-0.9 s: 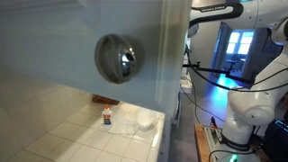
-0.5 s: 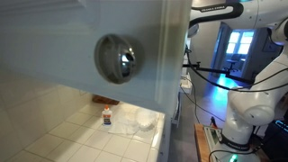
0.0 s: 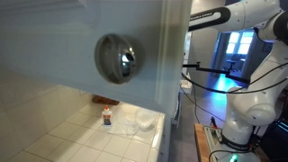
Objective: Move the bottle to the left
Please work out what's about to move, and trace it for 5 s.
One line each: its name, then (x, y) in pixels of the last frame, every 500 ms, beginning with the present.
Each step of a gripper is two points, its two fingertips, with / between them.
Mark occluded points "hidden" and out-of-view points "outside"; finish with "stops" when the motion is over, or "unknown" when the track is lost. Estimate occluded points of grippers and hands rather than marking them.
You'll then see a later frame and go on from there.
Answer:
white glue bottle with orange cap: (106, 117) (106, 117) (106, 117) (106, 117) (106, 117) (106, 117) (106, 117) (106, 117) (106, 119) (107, 128) (109, 138)
gripper: (144, 73)/(141, 75) (126, 85)/(122, 89) (119, 97)/(118, 102) (117, 104)/(117, 111) (119, 104)/(117, 111) (116, 107)/(113, 114) (110, 111)/(107, 119) (105, 112)/(103, 116) (105, 112)/(104, 115) (103, 114)/(102, 117) (103, 127)/(103, 131)

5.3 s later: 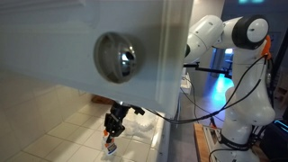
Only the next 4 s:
white glue bottle with orange cap: (109, 144) (108, 157) (101, 160) hidden hidden hidden hidden hidden hidden
gripper: (105, 138)/(108, 142) (105, 152)/(111, 156) (99, 160)/outside outside outside outside outside (95, 138)/(110, 153) (100, 108)/(106, 122)

